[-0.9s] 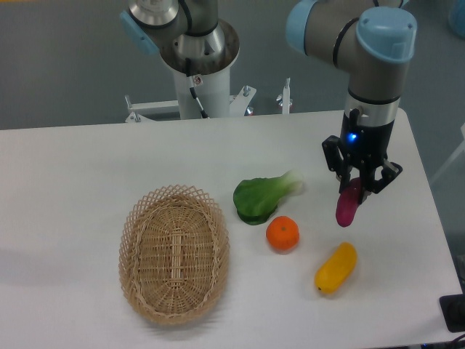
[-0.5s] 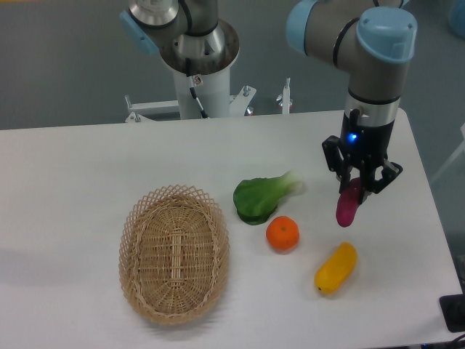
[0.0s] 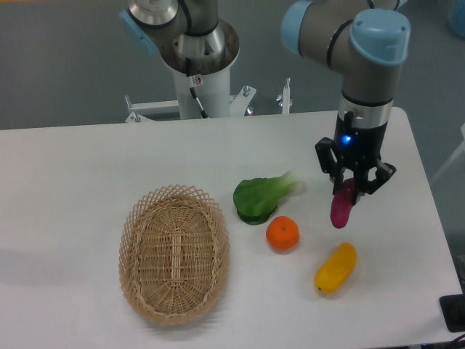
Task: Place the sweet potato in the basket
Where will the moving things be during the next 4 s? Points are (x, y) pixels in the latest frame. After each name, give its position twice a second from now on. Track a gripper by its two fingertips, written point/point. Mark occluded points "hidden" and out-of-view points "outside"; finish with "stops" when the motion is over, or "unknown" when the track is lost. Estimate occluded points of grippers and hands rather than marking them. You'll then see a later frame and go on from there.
purple sweet potato: (343, 203) (291, 211) (230, 228) (195, 244) (180, 249) (176, 251) stops
gripper: (354, 200)/(340, 193) (303, 204)/(289, 197) (236, 220)/(222, 215) (200, 237)/(187, 232) (189, 242)/(176, 236) (194, 247)/(162, 233) (214, 250)/(178, 235) (269, 227)/(230, 209) (292, 211)/(254, 188)

